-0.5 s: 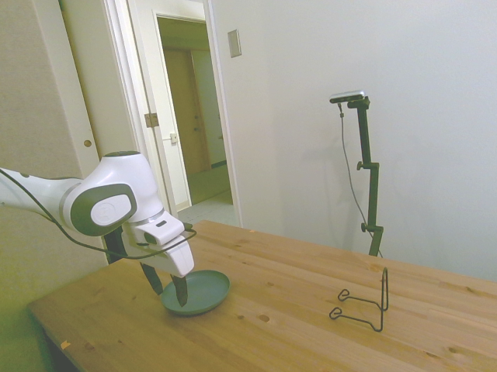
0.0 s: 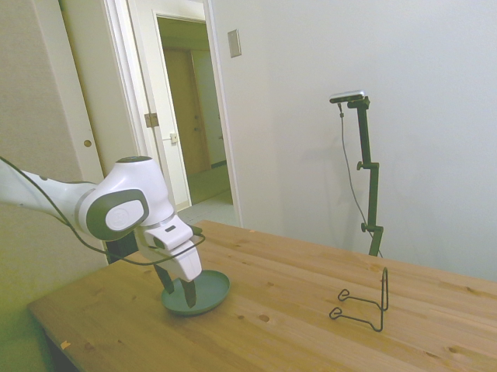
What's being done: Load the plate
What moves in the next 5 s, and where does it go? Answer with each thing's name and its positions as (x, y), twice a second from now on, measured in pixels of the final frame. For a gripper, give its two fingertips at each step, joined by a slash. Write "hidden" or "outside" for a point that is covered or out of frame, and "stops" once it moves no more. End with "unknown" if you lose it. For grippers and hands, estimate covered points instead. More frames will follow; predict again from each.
green plate: (196, 292) (196, 292) (196, 292) (196, 292) (196, 292) (196, 292) (196, 292) (196, 291) (198, 287) (199, 266) (229, 247)
gripper: (191, 302)/(171, 290) (228, 293)/(209, 277) (233, 310)/(214, 289) (228, 311)/(211, 291) (221, 305)/(204, 286) (222, 307)/(205, 287) (222, 306)/(212, 296) (219, 305)/(216, 302) (218, 292)/(218, 292) (216, 258)/(216, 258) (244, 228)/(244, 228)

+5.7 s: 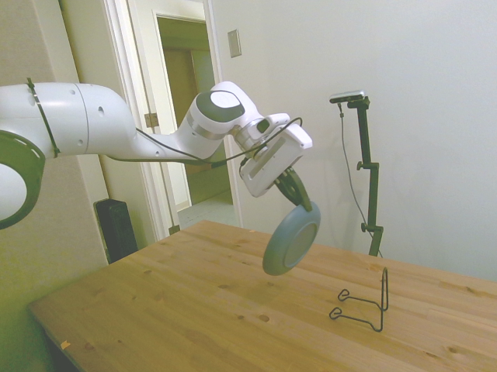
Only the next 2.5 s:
green plate: (292, 238) (352, 249) (356, 264) (356, 273) (359, 276) (362, 279)
gripper: (307, 208)/(307, 208) (373, 212)/(373, 212) (369, 224)/(369, 224) (368, 238)/(368, 238) (368, 240)/(368, 240) (372, 238)/(364, 244)

